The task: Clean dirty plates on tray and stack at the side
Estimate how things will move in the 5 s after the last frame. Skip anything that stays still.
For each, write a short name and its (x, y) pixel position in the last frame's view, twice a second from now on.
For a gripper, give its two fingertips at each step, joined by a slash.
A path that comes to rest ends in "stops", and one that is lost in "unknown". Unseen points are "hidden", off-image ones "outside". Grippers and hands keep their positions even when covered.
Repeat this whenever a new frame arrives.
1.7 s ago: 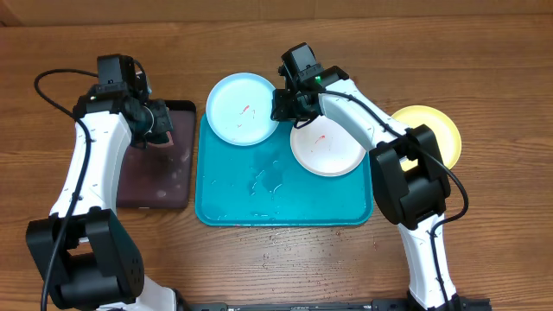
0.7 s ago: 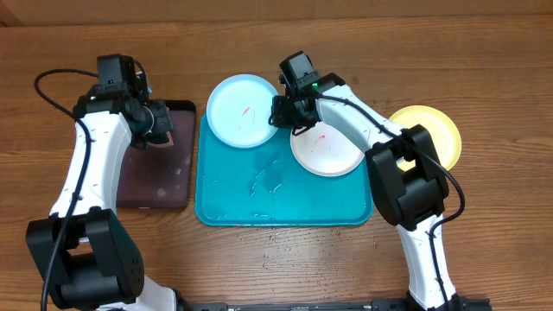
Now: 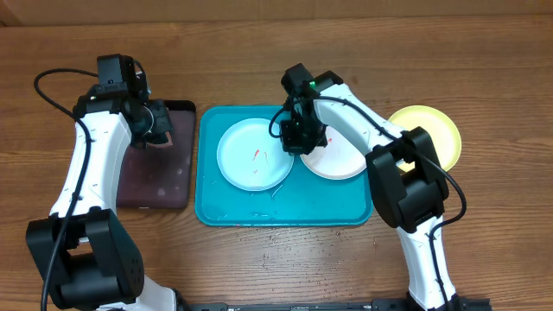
light blue plate: (255, 155) (250, 160) (247, 163) (247, 163) (247, 163) (247, 163) (243, 161) (238, 161) stops
pink and green sponge: (159, 137) (156, 120) (151, 114) (148, 123) (148, 127) (140, 131) (178, 137) (227, 147) (238, 159) (231, 171) (238, 173)
robot's left gripper: (157, 126)/(157, 126) (153, 119)/(153, 119) (136, 109)/(136, 109) (136, 124)/(136, 124) (150, 131)/(151, 131) (140, 133)/(140, 133) (162, 134)/(162, 134) (232, 126)/(233, 126) (245, 159)/(245, 159) (223, 160)/(224, 160) (251, 164)/(251, 164)
robot's right gripper: (292, 154)/(292, 154) (285, 160)/(285, 160) (285, 159)/(285, 159) (284, 159)/(284, 159) (284, 159)/(284, 159) (284, 159)/(284, 159) (281, 156)/(281, 156) (274, 157)/(274, 157) stops

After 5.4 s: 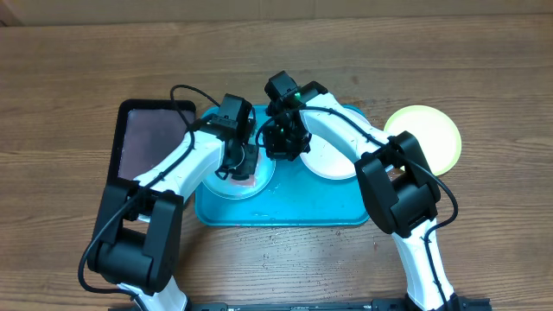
light blue plate: (237, 162) (240, 157) (250, 141) (261, 124) (260, 107) (258, 90) stops
pink and green sponge: (243, 175) (210, 156) (192, 157) (175, 159) (173, 159) (172, 160) (173, 159) (173, 159) (173, 158) (171, 160) (168, 162)
robot's left gripper: (241, 165)/(241, 165) (211, 141)/(212, 141) (176, 140)/(177, 140) (177, 149)/(177, 149) (157, 147)/(187, 146) (159, 141)/(184, 139) (175, 139)/(176, 139) (158, 140)/(187, 137) (169, 156)/(182, 155) (168, 158)/(171, 158) (157, 152)/(182, 150)
robot's right gripper: (274, 159)/(274, 159) (267, 158)/(277, 158) (274, 158)/(274, 158) (300, 115)/(300, 115) (300, 102)/(300, 102) (293, 94)/(293, 94) stops

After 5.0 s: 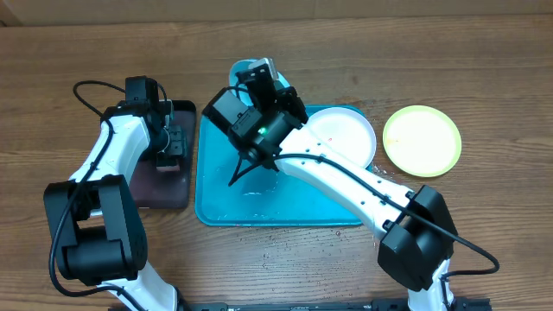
light blue plate: (261, 88) (321, 67) (392, 94) (416, 134) (421, 142) stops
white plate: (336, 143) (336, 143) (336, 143) (336, 143) (336, 143) (336, 143) (335, 143) (330, 144) (327, 144) (327, 144) (315, 146)
robot's right gripper: (297, 94)/(297, 94) (371, 79)/(371, 79) (454, 114)/(454, 114) (451, 163)/(453, 165) (400, 131)/(428, 149) (361, 135)/(383, 137) (365, 140)/(378, 142) (366, 142)/(371, 143) (353, 154)/(362, 156) (353, 159)/(363, 162) (348, 160)/(350, 160)

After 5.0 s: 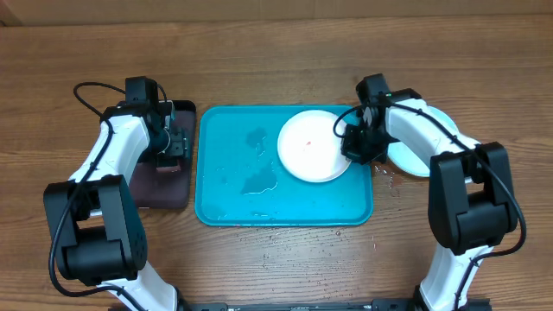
white plate: (315, 146) (296, 154) (292, 155) stops
pink and green sponge: (168, 162) (168, 162) (168, 162) (168, 162) (169, 162) (169, 163) (168, 163) (168, 159) (169, 154) (157, 140) (150, 142)
robot's left gripper: (157, 154)/(185, 151) (157, 154)/(185, 151) (157, 154)/(185, 151) (158, 148)/(183, 144) (161, 152)/(177, 149) (157, 151)/(177, 148) (161, 148)/(171, 147) (162, 150)/(171, 149) (168, 154)/(168, 154) (155, 139)/(155, 139) (148, 144)/(149, 144)
robot's right gripper: (348, 160)/(350, 160) (320, 157)/(330, 158) (328, 155)/(328, 155) stops

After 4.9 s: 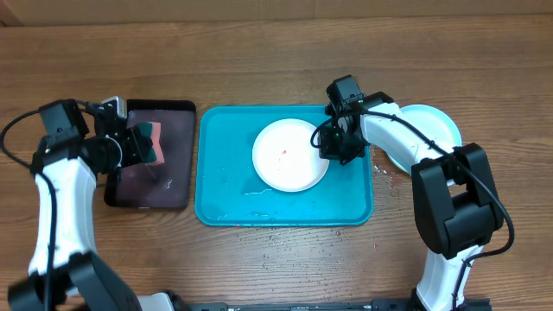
pink and green sponge: (151, 143) (146, 136) (148, 132) (156, 136) (204, 146) (262, 142) (280, 165) (281, 168) (283, 168) stops
robot's left gripper: (149, 143)/(149, 143) (145, 136)/(145, 136) (146, 133)/(147, 133) (147, 133)/(147, 133) (200, 144)/(200, 144) (277, 151)/(277, 151) (280, 161)/(280, 162) (282, 167)/(282, 167) (266, 154)/(266, 154) (285, 162)/(286, 162) (290, 158)/(290, 158)

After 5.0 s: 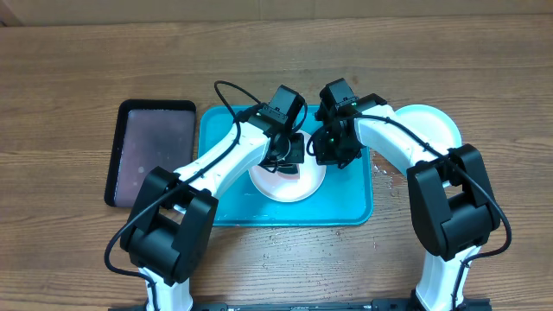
white plate: (287, 165) (287, 165) (287, 166) (288, 167) (288, 168) (288, 167) (289, 156) (311, 128) (306, 106) (298, 90) (299, 89)
pink and green sponge: (288, 168) (282, 170) (276, 172) (278, 176) (269, 169) (207, 140) (175, 150) stops
robot's left gripper: (290, 158)/(290, 158) (290, 165)/(290, 165) (273, 163)/(273, 163) (276, 169)/(277, 169) (259, 154)/(259, 154) (199, 128)/(199, 128) (168, 136)/(168, 136) (159, 140)/(181, 138) (156, 132)/(182, 130) (170, 138)/(179, 137) (163, 134)/(182, 132)
robot's right gripper: (324, 161)/(324, 161) (324, 161)/(324, 161) (324, 162)/(324, 162) (325, 162)/(325, 162) (324, 162)/(325, 162) (322, 162)/(325, 161) (323, 159)/(323, 159) (353, 119)/(353, 119) (340, 102)/(340, 102) (334, 94)/(334, 94) (334, 95)/(334, 95)

